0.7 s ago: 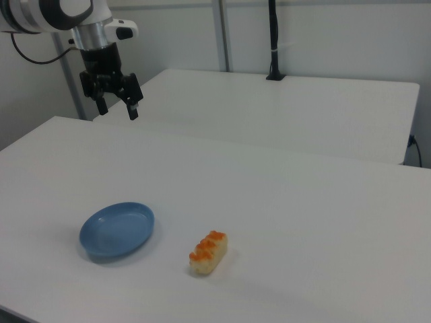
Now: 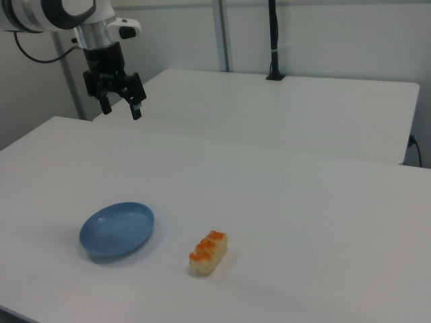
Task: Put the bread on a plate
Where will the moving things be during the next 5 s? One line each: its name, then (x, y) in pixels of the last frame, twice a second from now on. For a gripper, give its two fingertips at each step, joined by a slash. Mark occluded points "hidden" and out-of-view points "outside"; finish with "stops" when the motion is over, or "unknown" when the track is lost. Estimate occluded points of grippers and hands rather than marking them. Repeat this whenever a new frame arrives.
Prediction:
bread with orange topping: (209, 252) (209, 252) (209, 252) (209, 252) (197, 245) (167, 227) (136, 209) (128, 212) (126, 220) stops
gripper: (138, 119)/(111, 114) (171, 135)/(142, 129) (206, 214)/(175, 206) (223, 256)/(193, 246) (226, 263)/(203, 255) (188, 233)/(177, 230) (145, 209)/(134, 206) (136, 221)/(121, 218) (139, 217)/(114, 212) (132, 157)/(105, 155) (125, 123)/(98, 120)

